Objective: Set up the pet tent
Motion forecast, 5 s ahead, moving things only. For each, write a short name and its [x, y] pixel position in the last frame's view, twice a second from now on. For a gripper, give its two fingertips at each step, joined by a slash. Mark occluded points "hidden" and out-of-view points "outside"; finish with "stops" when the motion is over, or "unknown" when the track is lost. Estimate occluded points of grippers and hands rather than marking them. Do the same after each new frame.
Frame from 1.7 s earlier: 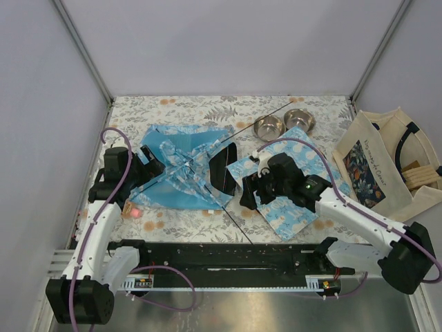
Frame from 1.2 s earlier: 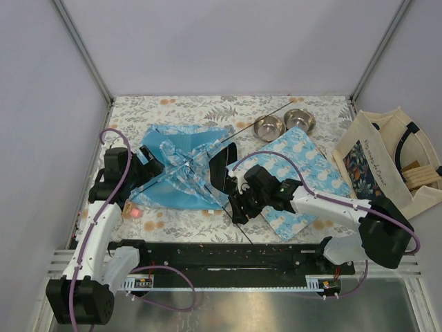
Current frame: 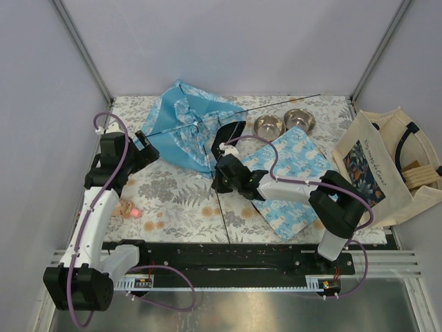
blue fabric pet tent with black poles: [193, 128] [191, 131] [190, 134] [190, 134] [189, 134] [176, 128] [173, 128] [172, 127] [170, 126] [169, 125] [175, 125]
robot's left gripper: [136, 164]/[157, 151] [152, 181]/[170, 169] [158, 182]/[175, 171] [158, 187]/[176, 175] [158, 190]/[175, 179] [159, 192]/[176, 181] [170, 192]/[182, 184] [183, 179]/[196, 174] [182, 171]/[195, 164] [191, 161]/[196, 158] [197, 158]/[197, 158]
robot's right gripper: [213, 185]/[213, 185] [199, 192]/[217, 189] [218, 224]/[228, 220] [222, 235]/[228, 231] [221, 233]/[221, 233] [207, 208]/[207, 208] [205, 202]/[205, 202] [193, 192]/[193, 192] [189, 188]/[189, 188] [188, 187]/[188, 187] [192, 186]/[192, 186]

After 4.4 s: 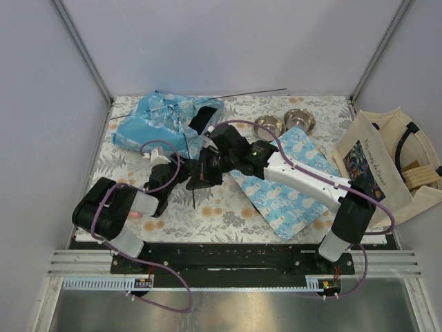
blue fabric pet tent with black poles: [169, 125] [170, 125] [191, 125] [199, 125] [197, 123] [193, 121] [189, 119] [187, 117] [197, 121] [202, 122] [202, 122]
robot's left gripper: [188, 165]/[197, 159] [196, 157]/[196, 157] [211, 166]/[211, 166] [217, 175]/[217, 175] [213, 177]/[213, 177] [208, 177]/[208, 177] [206, 174]/[206, 174] [201, 173]/[201, 173] [202, 179]/[202, 179] [204, 180]/[204, 180] [205, 182]/[205, 182]
robot's right gripper: [188, 187]/[188, 187] [188, 186]/[188, 186] [206, 181]/[206, 181] [215, 176]/[215, 176] [210, 168]/[210, 168] [205, 157]/[205, 157] [200, 152]/[200, 152] [191, 149]/[192, 149] [195, 158]/[206, 158] [196, 175]/[205, 174] [194, 179]/[194, 179]

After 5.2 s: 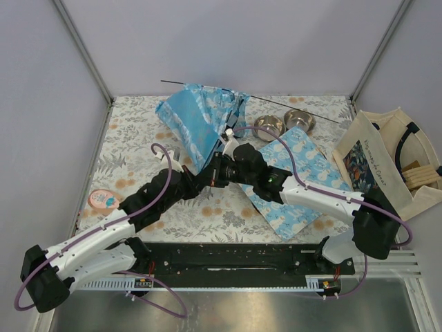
blue fabric pet tent with black poles: [202, 122] [194, 124] [195, 119] [195, 116] [196, 115] [197, 114] [199, 113] [198, 113] [197, 113] [197, 114] [194, 117]
robot's left gripper: [205, 182]/[205, 182] [202, 182]/[202, 182] [205, 178]/[205, 178] [203, 175]/[203, 175] [201, 174]/[201, 174] [201, 172]/[201, 172] [201, 171]/[201, 171] [201, 171]/[201, 171] [201, 171]/[201, 171] [203, 173]/[203, 173] [206, 176]/[206, 176]
robot's right gripper: [194, 179]/[194, 179] [201, 179]/[201, 179] [200, 168]/[200, 168] [200, 159]/[200, 159] [200, 152]/[200, 152] [200, 148]/[200, 148] [202, 144]/[202, 144] [204, 146]/[204, 146] [205, 147]/[205, 147] [206, 151]/[206, 151] [209, 156]/[209, 156]

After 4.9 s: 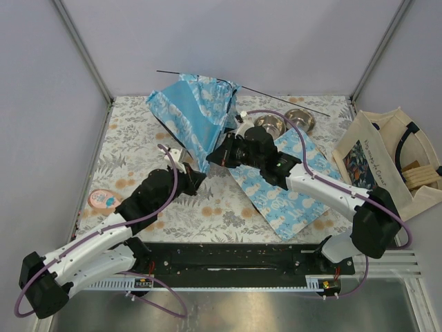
blue fabric pet tent with black poles: [194, 116] [193, 120] [193, 128] [182, 132] [182, 129] [201, 138] [211, 144] [214, 150] [217, 155] [197, 164] [194, 169]
robot's left gripper: [206, 176]/[206, 176] [207, 178]/[207, 178] [209, 188]/[209, 188] [207, 193]/[207, 193] [196, 199]/[212, 206] [159, 174]/[183, 177] [148, 164]/[173, 161] [170, 169]/[188, 170] [185, 170]/[186, 170] [172, 182]/[173, 182] [180, 189]/[180, 189]
robot's right gripper: [209, 155]/[209, 155] [206, 158]/[207, 158] [213, 143]/[224, 145] [216, 149]/[216, 149] [214, 144]/[214, 144] [226, 155]/[226, 155] [243, 166]/[243, 166] [249, 183]/[249, 183] [250, 188]/[260, 176] [247, 166]/[264, 153] [223, 174]/[234, 164]

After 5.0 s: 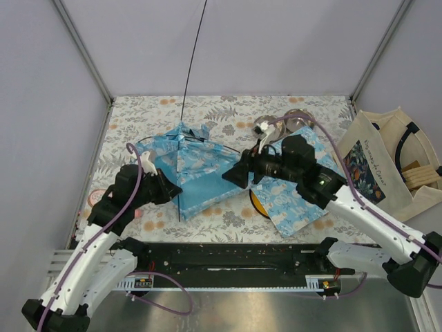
blue fabric pet tent with black poles: [194, 169] [204, 166] [206, 166] [209, 166] [211, 168] [211, 174] [211, 181] [214, 191] [219, 202] [216, 207] [219, 186]
robot's left gripper: [180, 189]/[181, 189] [193, 186]/[194, 186] [194, 186]/[194, 186] [196, 184]/[196, 184] [196, 187]/[196, 187] [195, 185]/[196, 185] [175, 162]/[196, 167] [157, 168]/[178, 177] [188, 138]/[206, 142] [205, 143]/[213, 143] [204, 124]/[213, 124]
robot's right gripper: [223, 175]/[233, 166] [194, 213]/[203, 205] [190, 205]/[192, 204] [193, 209]/[193, 209] [194, 218]/[194, 218] [194, 227]/[194, 227] [188, 228]/[188, 228] [211, 242]/[211, 242] [218, 248]/[218, 248] [222, 235]/[222, 235] [213, 208]/[213, 208]

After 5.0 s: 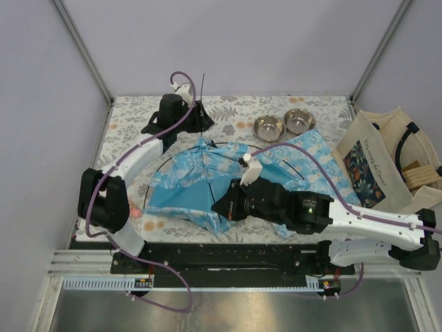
blue fabric pet tent with black poles: [220, 184] [205, 150] [200, 143] [197, 140] [195, 124] [195, 119] stops
robot's left gripper: [204, 123]/[213, 122] [192, 79]/[212, 77] [160, 60]/[182, 55] [143, 100]/[166, 97] [157, 159]/[176, 162] [173, 168]/[189, 176] [171, 163]/[187, 173] [175, 160]/[191, 168] [185, 162]/[185, 162] [186, 170]/[186, 170] [186, 168]/[186, 168]
robot's right gripper: [212, 205]/[212, 205] [209, 181]/[209, 181] [200, 174]/[200, 174] [196, 167]/[196, 167] [192, 149]/[192, 149] [187, 144]/[187, 144] [185, 142]/[185, 142] [182, 145]/[182, 145] [182, 144]/[182, 144] [176, 137]/[176, 137] [178, 140]/[178, 140]

